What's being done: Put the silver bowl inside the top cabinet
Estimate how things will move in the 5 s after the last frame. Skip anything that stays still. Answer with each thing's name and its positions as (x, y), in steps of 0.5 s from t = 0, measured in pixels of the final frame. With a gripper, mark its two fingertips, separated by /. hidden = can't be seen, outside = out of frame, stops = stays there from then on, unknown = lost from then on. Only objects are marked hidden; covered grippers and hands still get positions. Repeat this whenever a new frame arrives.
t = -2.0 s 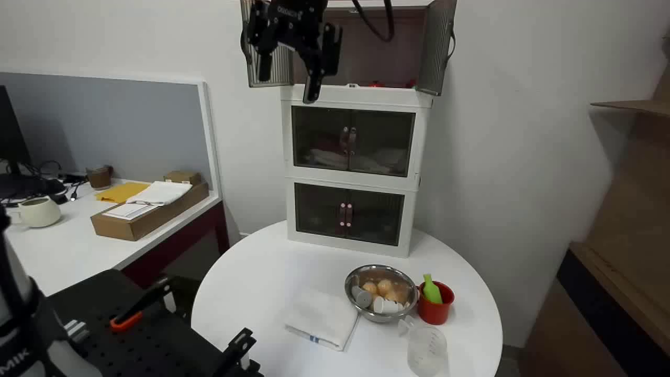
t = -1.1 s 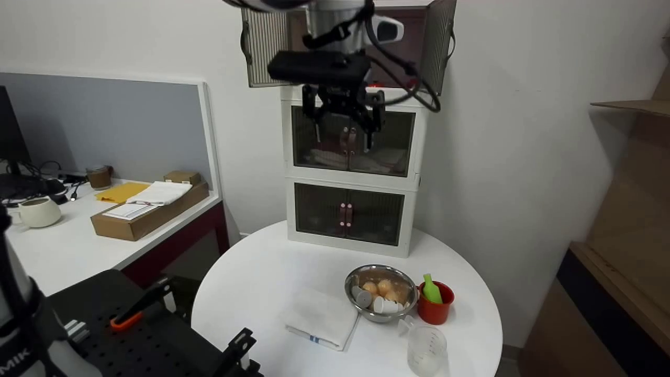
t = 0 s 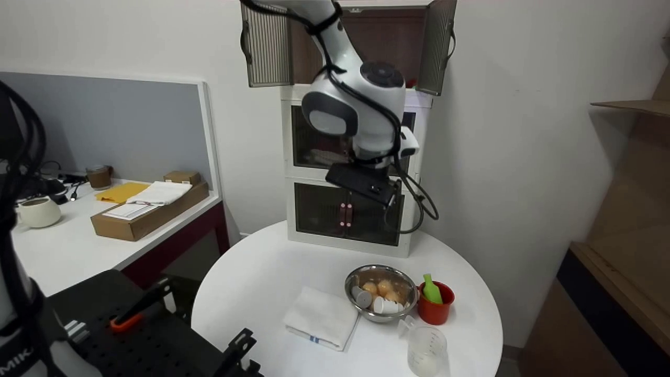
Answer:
silver bowl with eggs: (381, 293) (381, 293) (381, 293) (381, 293) (381, 293) (381, 293) (382, 292) (385, 286) (388, 268) (384, 235) (368, 187)
gripper: (384, 207)/(354, 194) (383, 251)/(356, 238) (379, 257)/(352, 245) (367, 267)/(341, 255) (363, 268)/(336, 258) (362, 277)/(334, 269) (356, 283)/(339, 279) (357, 279)/(351, 278) (360, 256)/(359, 256) (356, 230)/(354, 229) (333, 173)/(332, 172)

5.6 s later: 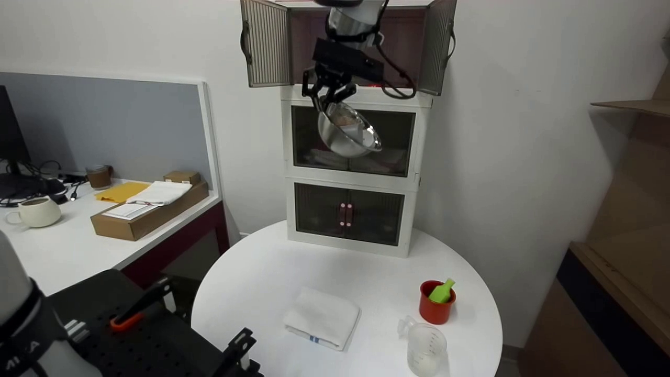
silver bowl with eggs: (349, 130) (358, 89) (366, 61) (357, 57) (336, 66) (331, 68) (327, 70) stops
gripper: (320, 114)/(319, 114) (327, 76)/(325, 75) (342, 54)/(341, 54) (346, 52)/(345, 52) (323, 64)/(323, 64) (318, 68)/(318, 68) (321, 64)/(315, 69) (326, 56)/(313, 65) (342, 44)/(323, 55) (354, 45)/(328, 46) (361, 26)/(329, 13)

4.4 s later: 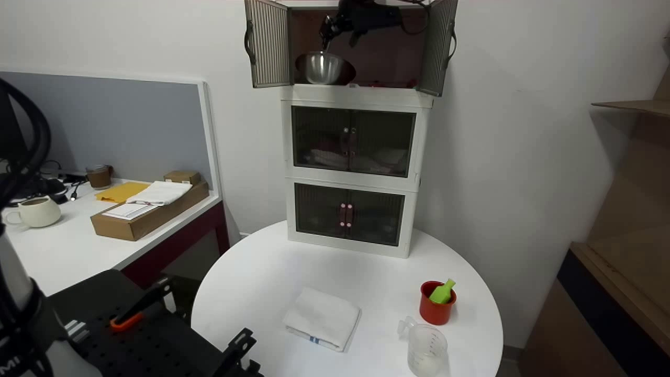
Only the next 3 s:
gripper: (351, 47)/(327, 51) (360, 25)/(329, 15) (381, 66)/(344, 49) (401, 135)/(363, 122) (395, 147)/(358, 134) stops

